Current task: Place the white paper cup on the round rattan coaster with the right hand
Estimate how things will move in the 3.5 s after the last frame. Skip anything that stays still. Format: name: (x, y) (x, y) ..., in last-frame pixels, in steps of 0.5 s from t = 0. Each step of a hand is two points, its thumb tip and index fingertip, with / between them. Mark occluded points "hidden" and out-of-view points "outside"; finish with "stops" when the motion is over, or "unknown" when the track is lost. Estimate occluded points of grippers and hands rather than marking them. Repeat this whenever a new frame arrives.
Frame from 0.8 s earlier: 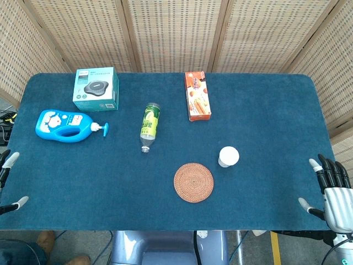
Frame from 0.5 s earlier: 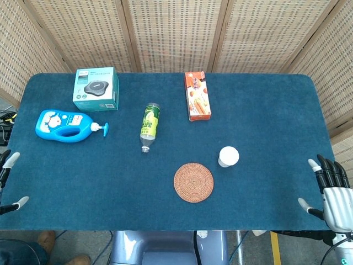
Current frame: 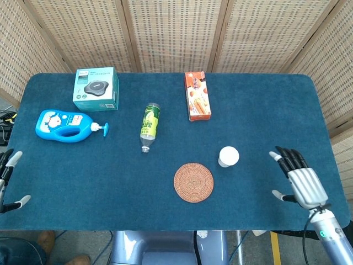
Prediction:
white paper cup: (228, 157) (228, 157) (228, 157) (224, 160) (205, 171) (192, 179) stops
right robot hand: (273, 192)/(270, 153) (237, 180)/(224, 149) (233, 172)/(225, 147) (226, 168)/(221, 149) (209, 180)/(198, 161) (197, 187)/(184, 169) (197, 189)/(179, 166) (199, 190)/(176, 160)

